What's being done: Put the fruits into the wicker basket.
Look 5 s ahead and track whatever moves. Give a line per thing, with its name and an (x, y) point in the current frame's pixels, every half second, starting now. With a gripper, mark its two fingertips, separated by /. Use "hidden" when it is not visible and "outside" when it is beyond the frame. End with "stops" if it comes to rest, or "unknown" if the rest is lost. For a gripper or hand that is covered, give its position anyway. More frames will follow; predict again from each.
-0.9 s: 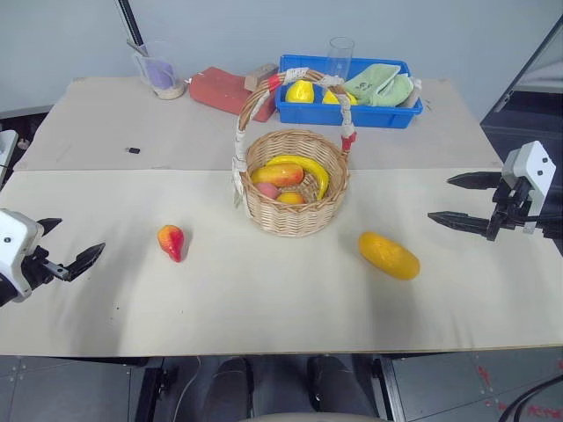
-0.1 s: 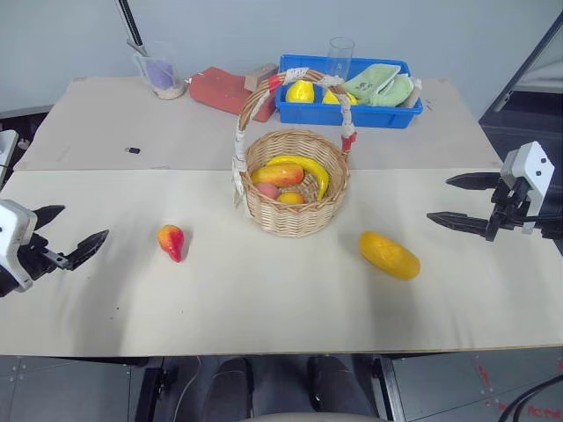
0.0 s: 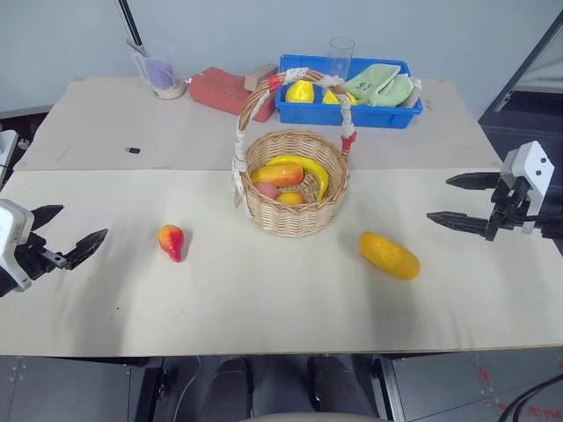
red and yellow pear: (172, 242) (169, 241) (170, 240) (190, 228) (281, 173) (294, 179) (300, 188) (318, 189) stops
yellow papaya: (389, 255) (389, 255) (389, 255) (390, 255) (395, 258) (395, 258) (395, 258) (395, 258) (395, 258) (394, 258) (377, 245)
left gripper: (64, 206)/(108, 229) (117, 218)/(156, 232) (155, 227)/(195, 235) (184, 214)/(212, 221) (283, 151)/(309, 175) (293, 133)/(321, 170) (284, 146)/(305, 192) (275, 176)/(288, 225) (268, 193)/(278, 242) (267, 214)/(272, 264) (255, 214)/(264, 263)
right gripper: (445, 181)/(426, 215) (408, 183)/(399, 224) (382, 183)/(380, 230) (373, 183)/(372, 232) (379, 173)/(374, 224) (392, 178)/(382, 226) (403, 183)/(391, 229) (411, 203)/(396, 246) (408, 216)/(392, 256) (400, 235)/(384, 267) (382, 233)/(367, 259)

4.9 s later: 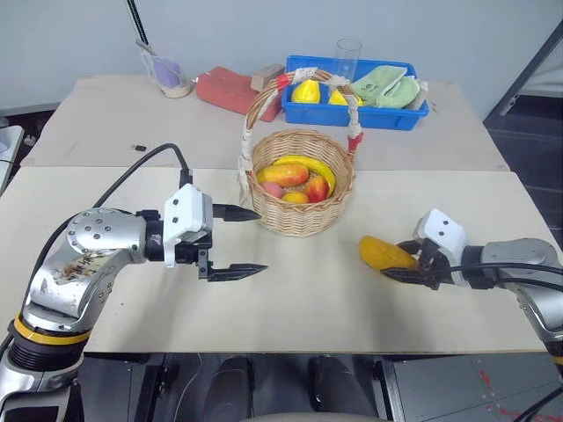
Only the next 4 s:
red and yellow pear: (318, 189) hidden (312, 186) (312, 186) (310, 186) (309, 186) (312, 180) (327, 171) (341, 162)
yellow papaya: (391, 258) (324, 193) (301, 170) (296, 166) (294, 166) (293, 166) (301, 161) (327, 152) (353, 142)
wicker basket: (301, 171) (301, 171) (295, 167) (294, 166) (292, 166) (290, 166) (298, 160) (323, 150) (348, 140)
left gripper: (261, 217)/(268, 266) (228, 202)/(246, 250) (220, 191)/(243, 238) (223, 185)/(246, 233) (223, 181)/(247, 229) (223, 179)/(248, 224) (216, 179)/(243, 222) (199, 184)/(227, 222) (182, 188)/(212, 222)
right gripper: (394, 245)/(380, 271) (334, 182)/(315, 211) (312, 158)/(292, 188) (330, 165)/(312, 201) (337, 153)/(322, 181) (339, 136)/(327, 150) (352, 134)/(338, 144) (385, 144)/(364, 162) (419, 155)/(389, 180)

